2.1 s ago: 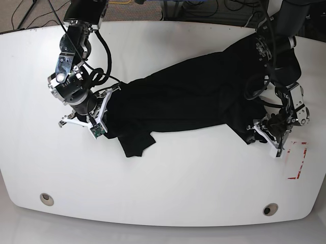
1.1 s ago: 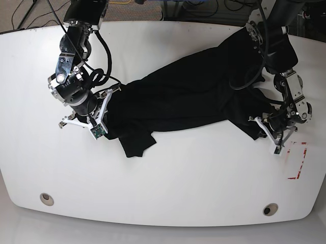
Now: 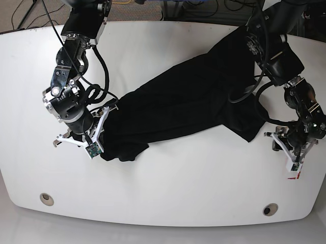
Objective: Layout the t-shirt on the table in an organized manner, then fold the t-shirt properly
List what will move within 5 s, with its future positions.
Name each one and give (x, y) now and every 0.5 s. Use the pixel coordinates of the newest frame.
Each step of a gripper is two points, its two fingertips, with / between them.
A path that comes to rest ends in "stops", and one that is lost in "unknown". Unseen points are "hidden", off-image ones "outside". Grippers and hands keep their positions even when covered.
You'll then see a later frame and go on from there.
black t-shirt: (194, 97) (194, 97) (194, 97) (194, 97) (192, 97) (192, 96) (191, 95) (191, 94) (193, 108) (191, 142) (183, 191)
robot's left gripper: (283, 152)/(276, 151) (257, 148)/(245, 145) (255, 144)/(243, 144) (260, 143)/(248, 142) (250, 141)/(239, 139) (240, 140)/(231, 138) (236, 138)/(235, 137) (239, 136)/(238, 135) (260, 150)/(259, 149) (280, 182)/(279, 182) (311, 239)/(309, 239)
robot's right gripper: (100, 146)/(98, 147) (100, 141)/(99, 142) (100, 140)/(99, 141) (100, 140)/(99, 140) (100, 140)/(99, 141) (101, 140)/(100, 141) (101, 140)/(100, 141) (101, 140)/(100, 141) (98, 155)/(97, 156) (94, 188)/(93, 189) outside

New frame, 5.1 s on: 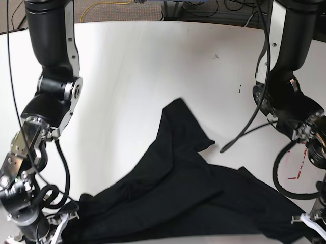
black t-shirt: (181, 197) (181, 219) (180, 216) (180, 174) (191, 126) (197, 104) (197, 98) (197, 93) stops
robot's left gripper: outside outside outside outside/(325, 211) (321, 137)/(319, 137) (317, 97)/(316, 97) (315, 83)/(313, 82) (314, 81)/(305, 79) (302, 110)/(290, 107) (281, 148)/(270, 145) (264, 150)/(254, 150)
robot's right gripper: outside outside outside (56, 195)/(54, 196) (79, 126)/(78, 127) (92, 94)/(90, 94) (86, 84)/(85, 85) (86, 83)/(85, 84) (87, 85)/(85, 86) (89, 87)/(88, 87) (89, 87)/(88, 87)

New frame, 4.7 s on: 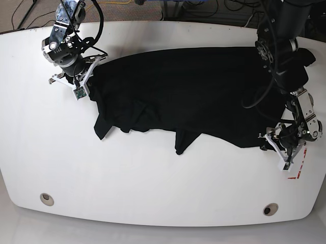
black t-shirt: (199, 91) (199, 91) (199, 91) (199, 91) (199, 91) (199, 91) (198, 93) (197, 98) (195, 106) (189, 138) (167, 180)
robot's left gripper: (273, 151)/(262, 150) (263, 151)/(253, 151) (275, 150)/(265, 150) (269, 145)/(259, 144) (263, 144)/(253, 143) (251, 144)/(246, 144) (246, 145)/(245, 144) (252, 146)/(251, 146) (259, 164)/(257, 164) (263, 201)/(261, 200) outside
robot's right gripper: (90, 87)/(88, 87) (89, 87)/(88, 87) (89, 87)/(88, 87) (89, 89)/(88, 89) (89, 89)/(88, 89) (89, 89)/(88, 89) (89, 89)/(88, 89) (87, 99)/(85, 99) (78, 118)/(76, 119) (55, 149)/(54, 150) (17, 203)/(15, 204)

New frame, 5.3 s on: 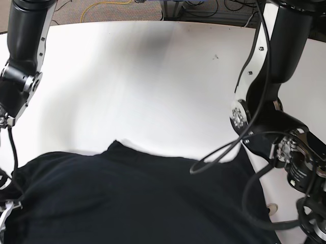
black t-shirt: (138, 211) (132, 211) (131, 203) (149, 164) (167, 124) (168, 116) (170, 108) (171, 104) stops
robot's left gripper: outside outside outside (279, 190)/(278, 190) (289, 110)/(288, 109) (294, 70)/(293, 70) (293, 74)/(292, 74) (290, 104)/(289, 104) (283, 106)/(282, 106) (278, 108)/(277, 108) (280, 100)/(280, 100)
robot's right gripper: outside outside outside (31, 139)/(29, 139) (58, 87)/(57, 87) (68, 63)/(67, 63) (70, 60)/(69, 60) (69, 61)/(68, 61) stops

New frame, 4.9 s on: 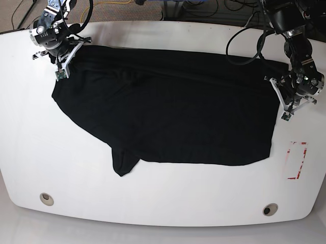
robot's left gripper: (281, 102)/(280, 101) (280, 98)/(279, 98) (286, 100)/(276, 95) (290, 102)/(277, 96) (303, 117)/(290, 111) (304, 119)/(290, 114) (304, 119)/(290, 113) (302, 115)/(289, 109) stops
robot's right gripper: (69, 63)/(68, 63) (69, 62)/(68, 63) (78, 58)/(55, 63) (82, 60)/(55, 64) (88, 71)/(64, 75) (106, 89)/(81, 94) (119, 90)/(95, 98) (137, 82)/(113, 95) (143, 72)/(120, 86) (135, 81)/(128, 85) (136, 76)/(125, 82)

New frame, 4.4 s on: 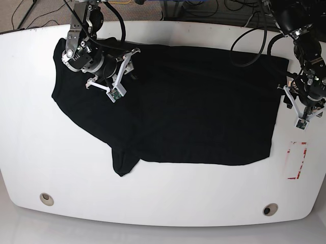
robot's left gripper: (303, 115)/(289, 110) (302, 115)/(289, 110) (300, 110)/(287, 105) (300, 110)/(287, 105) (300, 110)/(287, 105) (300, 110)/(287, 105) (296, 111)/(284, 106) (278, 98)/(265, 92) (274, 90)/(261, 84) (285, 90)/(272, 85) (294, 81)/(281, 78)
robot's right gripper: (136, 80)/(126, 86) (135, 76)/(126, 81) (131, 77)/(130, 77) (127, 84)/(126, 85) (124, 108)/(123, 108) (131, 106)/(115, 115) (107, 85)/(86, 95) (77, 65)/(59, 69) (72, 57)/(54, 60) (78, 55)/(59, 56) (75, 55)/(62, 56)

